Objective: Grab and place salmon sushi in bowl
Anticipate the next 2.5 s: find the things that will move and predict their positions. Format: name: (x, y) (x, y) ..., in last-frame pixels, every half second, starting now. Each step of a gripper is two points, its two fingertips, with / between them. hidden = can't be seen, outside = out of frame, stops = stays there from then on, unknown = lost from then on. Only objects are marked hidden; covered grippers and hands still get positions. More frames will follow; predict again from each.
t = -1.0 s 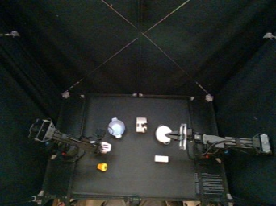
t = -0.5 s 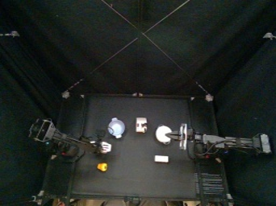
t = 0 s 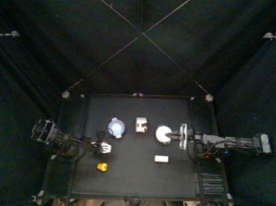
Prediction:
salmon sushi: (102, 145) (104, 143) (109, 140) (113, 135) (114, 130) (116, 126)
robot's left gripper: (102, 148)/(110, 149) (102, 147)/(110, 149) (109, 141)/(116, 144) (111, 131)/(118, 134) (112, 126)/(119, 128) (115, 125)/(121, 127)

